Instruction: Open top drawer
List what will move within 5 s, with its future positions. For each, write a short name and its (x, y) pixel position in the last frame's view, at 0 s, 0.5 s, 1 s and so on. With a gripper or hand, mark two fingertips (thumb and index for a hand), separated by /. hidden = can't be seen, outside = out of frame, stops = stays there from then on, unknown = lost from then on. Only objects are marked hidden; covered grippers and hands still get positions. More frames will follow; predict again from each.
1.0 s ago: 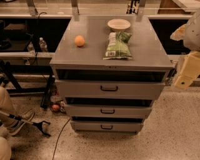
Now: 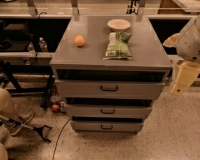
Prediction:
gray drawer with black handle: (110, 87) (110, 87) (110, 87) (110, 87) (110, 87) (110, 87) (110, 87) (110, 87) (110, 87) (110, 91) (111, 98)
robot gripper: (163, 44)/(173, 93) (158, 57)/(169, 105) (150, 66)/(161, 111) (147, 72)/(154, 114) (143, 78)/(147, 117) (137, 77)/(141, 115) (131, 75)/(135, 111) (127, 76)/(131, 109) (124, 79)/(127, 105) (126, 87)/(128, 104) (134, 102)/(135, 112)
human hand: outside outside outside outside outside outside (7, 72)/(9, 77) (9, 74)/(10, 79) (5, 80)/(6, 84) outside outside

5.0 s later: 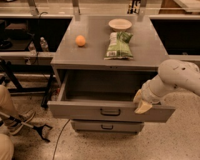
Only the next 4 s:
gray drawer with black handle: (111, 98) (110, 99) (110, 101) (110, 103) (110, 105) (110, 106) (110, 107) stops
black and silver reacher tool: (27, 125) (27, 125) (27, 125) (27, 126) (27, 126) (24, 134) (21, 143) (19, 149) (19, 149)
robot gripper: (134, 102)/(135, 112) (138, 104)/(139, 112) (141, 108)/(142, 115) (143, 112)/(145, 120) (146, 116)/(147, 125) (147, 116)/(151, 133) (149, 116)/(154, 141) (152, 113)/(160, 147) (158, 103)/(169, 151)

